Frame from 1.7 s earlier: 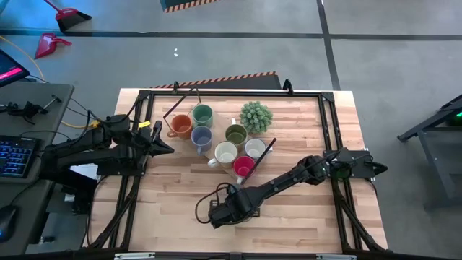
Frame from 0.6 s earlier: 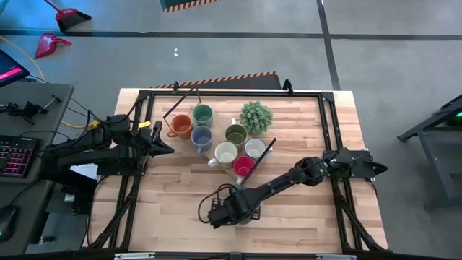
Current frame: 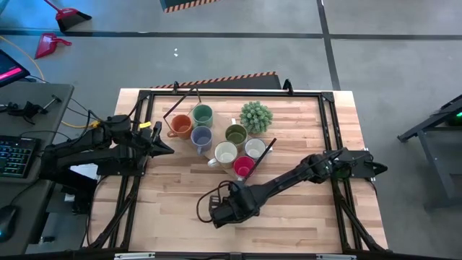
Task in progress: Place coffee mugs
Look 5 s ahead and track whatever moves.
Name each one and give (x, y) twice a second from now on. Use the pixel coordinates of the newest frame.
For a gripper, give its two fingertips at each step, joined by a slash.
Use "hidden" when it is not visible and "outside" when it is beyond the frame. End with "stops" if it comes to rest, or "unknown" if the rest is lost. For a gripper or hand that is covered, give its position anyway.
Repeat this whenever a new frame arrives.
robot's right gripper: (227, 206)/(231, 206) (231, 217)/(235, 216) (233, 221)/(236, 218) (242, 218)/(245, 211) (241, 223)/(243, 215) (236, 222)/(238, 214) (236, 222)/(238, 214) (233, 223)/(236, 215) (234, 218)/(236, 210) (241, 226)/(242, 218) (235, 228)/(236, 220)

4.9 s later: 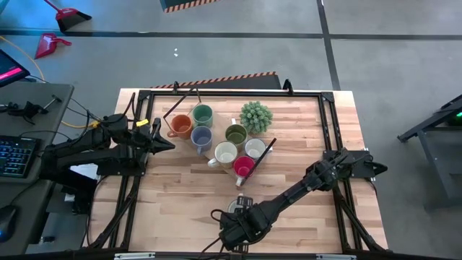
white mug with dark rim: (238, 208) (237, 209) (236, 209) (234, 200) (230, 183) (204, 149) (225, 110) (228, 109) (228, 109) hidden hidden
robot's right gripper: (235, 228)/(236, 220) (234, 230)/(235, 222) (233, 229)/(234, 224) (229, 220)/(229, 219) (215, 201)/(215, 201) (200, 161)/(200, 161) (205, 120)/(205, 120) (216, 111)/(216, 111) (218, 107)/(218, 107) (217, 112)/(217, 112) (215, 119)/(215, 119)

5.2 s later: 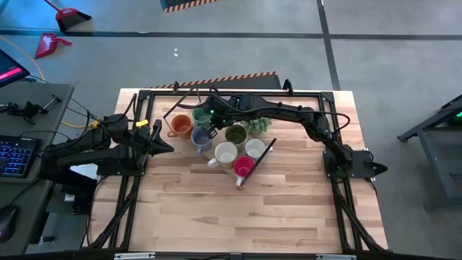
robot's right gripper: (214, 121)/(214, 121) (214, 122)/(214, 122) (213, 127)/(213, 127) stops

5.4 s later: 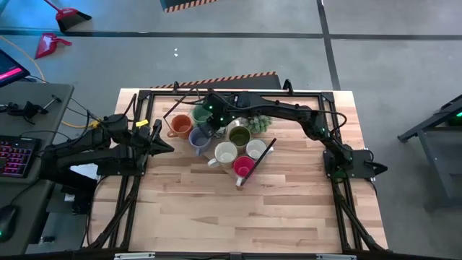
robot's right gripper: (209, 126)/(211, 124) (205, 121)/(207, 118) (197, 123)/(199, 119) (190, 130)/(191, 126) (189, 142)/(190, 137) (199, 132)/(200, 128) (202, 137)/(204, 132) (201, 150)/(203, 146) (192, 145)/(194, 141) (206, 119)/(209, 115) (238, 106)/(241, 103)

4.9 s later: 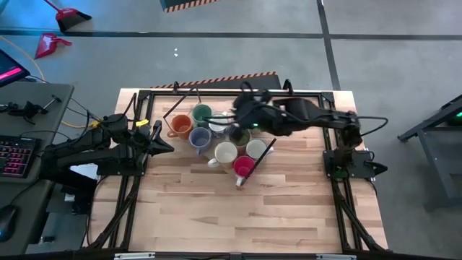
robot's left gripper: (174, 150)/(174, 150) (176, 145)/(176, 145) (176, 138)/(176, 138) (176, 138)/(176, 138) (176, 135)/(176, 135) (174, 138)/(173, 141) (181, 148)/(180, 153) stops
robot's right gripper: (230, 109)/(233, 106) (267, 100)/(269, 97) (293, 108)/(293, 108) (274, 136)/(274, 135) (268, 130)/(268, 130) (268, 127)/(268, 126) (264, 130)/(264, 129) (249, 144)/(249, 144) (235, 150)/(236, 150) (236, 160)/(236, 159) (236, 159)/(236, 158)

